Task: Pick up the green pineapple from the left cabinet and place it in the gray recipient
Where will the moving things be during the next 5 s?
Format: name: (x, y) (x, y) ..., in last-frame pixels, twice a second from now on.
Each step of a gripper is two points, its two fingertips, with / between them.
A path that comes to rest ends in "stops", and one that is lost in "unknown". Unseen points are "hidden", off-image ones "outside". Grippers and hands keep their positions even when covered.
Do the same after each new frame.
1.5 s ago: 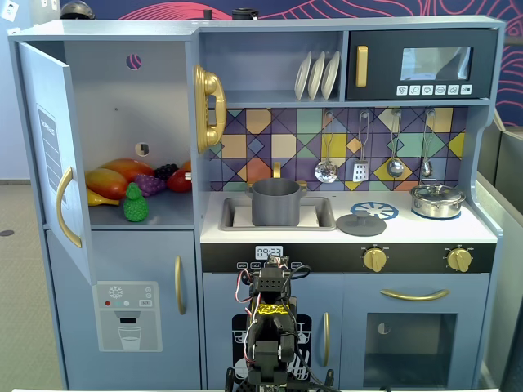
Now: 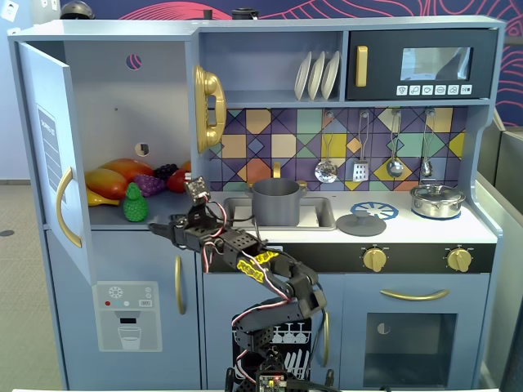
black robot gripper: (148, 227)/(151, 225) (133, 221)/(138, 219) (123, 215)/(139, 211) (118, 211)/(145, 204) (119, 208)/(145, 202) (127, 202)/(152, 193) (168, 192)/(191, 184) (228, 182)/(249, 179) (266, 172)/(287, 172) (264, 169)/(286, 169) (258, 173)/(286, 175)

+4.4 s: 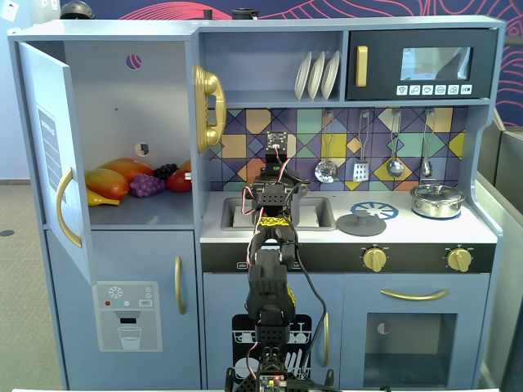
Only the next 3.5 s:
black robot gripper: (266, 170)/(286, 170) (257, 166)/(287, 167) (262, 203)/(283, 204) (266, 240)/(279, 240) (270, 277)/(275, 277) stops

